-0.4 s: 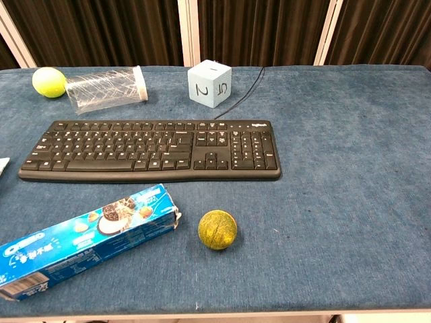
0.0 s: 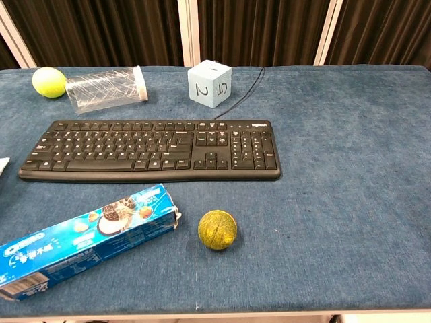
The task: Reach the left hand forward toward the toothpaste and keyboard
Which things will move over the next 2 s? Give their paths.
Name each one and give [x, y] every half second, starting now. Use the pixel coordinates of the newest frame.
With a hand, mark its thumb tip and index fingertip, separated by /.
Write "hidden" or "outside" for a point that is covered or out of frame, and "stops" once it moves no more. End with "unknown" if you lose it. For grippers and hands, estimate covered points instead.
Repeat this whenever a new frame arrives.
left robot hand: outside [7, 107]/[42, 92] [54, 133]/[82, 126] [53, 138]/[79, 133] [27, 102]/[51, 83]

